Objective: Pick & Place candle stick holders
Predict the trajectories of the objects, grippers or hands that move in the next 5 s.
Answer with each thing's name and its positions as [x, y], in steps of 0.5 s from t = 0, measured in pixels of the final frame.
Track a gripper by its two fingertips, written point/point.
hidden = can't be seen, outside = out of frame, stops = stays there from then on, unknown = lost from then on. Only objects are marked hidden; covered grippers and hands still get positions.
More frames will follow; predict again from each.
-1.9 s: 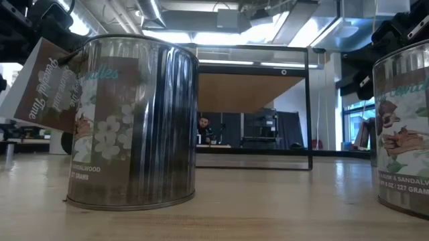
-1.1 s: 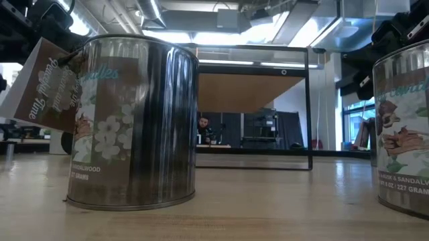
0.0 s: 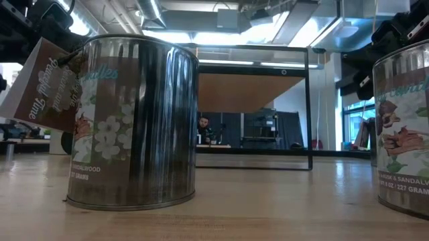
robot's left gripper: [98, 46]/[98, 46] [103, 46]/[103, 46] outside outside outside outside stops
robot's right gripper: [341, 59]/[341, 59] [341, 59]/[341, 59] [337, 34]/[337, 34] [354, 10]/[354, 10] outside outside outside outside outside outside/[340, 12] [329, 6]/[335, 22]

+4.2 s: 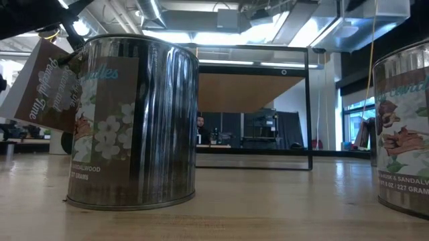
robot's right gripper: outside/[346, 13] outside/[328, 6] [330, 25]/[339, 37] [349, 67]/[346, 65] [395, 75]/[389, 80] [377, 71]/[376, 79] [376, 73]/[373, 78] [398, 111]/[392, 111] [386, 101]/[381, 102] [398, 102]/[396, 106] [386, 102]/[395, 105]

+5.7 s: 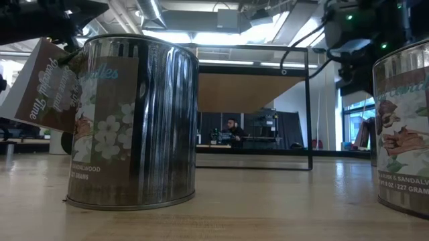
ribbed glass candle holder with tag: [393, 142] [393, 142] [395, 142] [397, 142] [400, 142] [402, 142] [404, 142] [404, 142] [399, 141] [369, 141] [349, 141]
robot's left gripper: [108, 6]/[108, 6] [106, 1]/[106, 1] [106, 0]/[105, 0] outside [105, 0]/outside outside outside stops
robot's right gripper: [388, 126]/[406, 120] [382, 126]/[400, 119] [382, 118]/[400, 110] [391, 131]/[410, 122] [387, 129]/[407, 118] [388, 131]/[413, 119] [393, 132]/[424, 120] [390, 132]/[423, 122] [372, 133]/[405, 127] [344, 124]/[376, 127] [322, 99]/[349, 110]

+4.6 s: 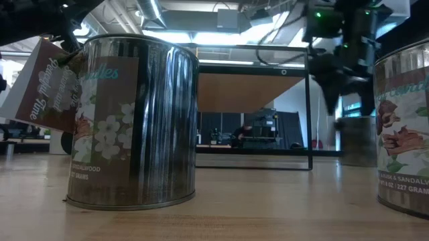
ribbed glass candle holder with tag: [362, 141] [346, 141] stops
robot's right gripper: [326, 116]/[358, 124] [322, 94]/[343, 105] [333, 101]/[333, 106] [336, 93]/[344, 107] [314, 91]/[319, 106] [324, 74]/[310, 99] [293, 73]/[291, 94] [292, 51]/[300, 80] [316, 77]/[339, 98] [331, 83]/[359, 106] [353, 93]/[390, 101]

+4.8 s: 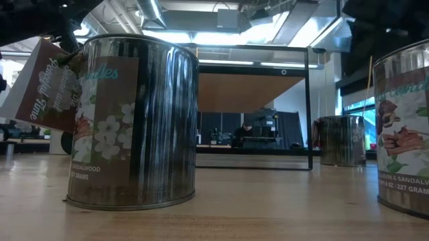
ribbed glass candle holder with tag: [343, 141] [343, 141] [343, 141] [344, 141] [346, 141] [347, 141] [347, 141] [347, 141] [347, 141] [350, 142] [355, 142]
robot's left gripper: outside [107, 9]/[107, 9] [107, 10]/[107, 10] [108, 12]/[108, 12] stops
robot's right gripper: [345, 75]/[376, 85] [362, 113]/[398, 114] [357, 131]/[393, 131] [335, 132]/[368, 130] [347, 155]/[386, 154] [337, 161]/[379, 166] [342, 166]/[385, 168] [346, 161]/[389, 161] [342, 154]/[377, 147] [345, 154]/[386, 153] [352, 148]/[395, 147]

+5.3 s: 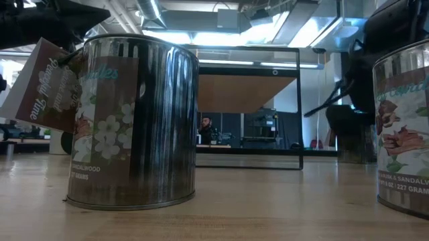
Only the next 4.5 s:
robot's left gripper: [110, 14]/[110, 14] [109, 12]/[109, 12] [109, 12]/[109, 12] [108, 9]/[108, 9] [108, 9]/[108, 9] [107, 6]/[107, 6] stops
robot's right gripper: [343, 149]/[386, 152] [349, 150]/[389, 147] [354, 139]/[397, 131] [355, 106]/[396, 103] [342, 110]/[378, 110] [337, 121]/[370, 122] [341, 132]/[372, 130] [336, 133]/[366, 131] [348, 145]/[379, 142] [331, 143]/[360, 143]

